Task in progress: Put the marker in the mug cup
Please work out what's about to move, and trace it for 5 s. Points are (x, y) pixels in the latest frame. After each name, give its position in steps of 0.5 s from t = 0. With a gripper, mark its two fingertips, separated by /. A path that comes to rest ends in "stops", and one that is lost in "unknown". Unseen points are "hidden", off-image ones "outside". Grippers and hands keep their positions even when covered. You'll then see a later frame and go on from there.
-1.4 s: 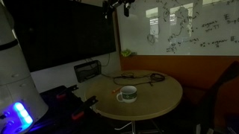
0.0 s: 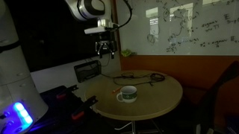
orange marker: (117, 90) (117, 90) (117, 90) (117, 90) (117, 90) (117, 90) (117, 90) (118, 89) (117, 84) (115, 79) (119, 82)
gripper: (113, 58)/(102, 58) (112, 69)/(102, 69) (112, 69)/(102, 69) (112, 76)/(103, 75) (116, 85)/(108, 83) (119, 88)/(112, 87) (119, 90)/(115, 90) (119, 90)/(117, 89) (118, 85)/(117, 84) (117, 79)/(115, 79) (119, 82)/(117, 82)

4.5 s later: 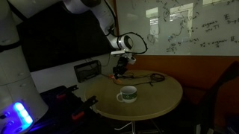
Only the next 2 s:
orange marker: (115, 79) (120, 83) (123, 86) (126, 90) (127, 95)
gripper: (116, 79)/(115, 79) (119, 83)/(118, 83) (123, 86)/(121, 86) (129, 86)/(124, 86) (137, 80)/(128, 80)

